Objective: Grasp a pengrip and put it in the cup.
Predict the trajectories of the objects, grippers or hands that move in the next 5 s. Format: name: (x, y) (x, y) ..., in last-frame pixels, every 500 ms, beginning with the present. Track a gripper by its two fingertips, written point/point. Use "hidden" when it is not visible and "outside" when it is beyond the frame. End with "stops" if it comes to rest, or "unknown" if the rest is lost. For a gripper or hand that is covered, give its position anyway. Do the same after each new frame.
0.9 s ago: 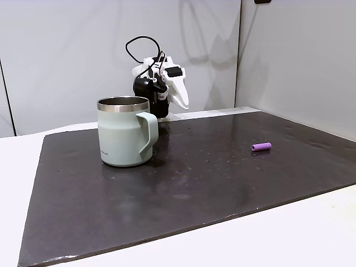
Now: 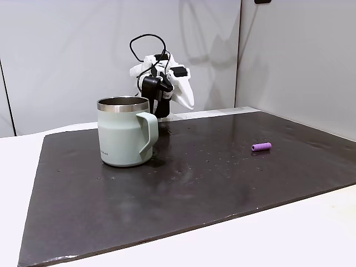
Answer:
purple pen grip: (261, 147) (261, 147) (261, 147) (261, 147) (261, 147) (261, 147) (263, 147) (269, 111) (226, 80) (171, 53) hidden
white robot gripper: (193, 106)/(191, 109) (215, 90)/(212, 93) (236, 75)/(234, 78) (260, 81)/(249, 87) (265, 118)/(253, 118) (266, 147)/(255, 143) (261, 150)/(256, 146) (266, 113)/(262, 112) (222, 81)/(220, 80) (166, 53)/(165, 52) (135, 51)/(144, 62)

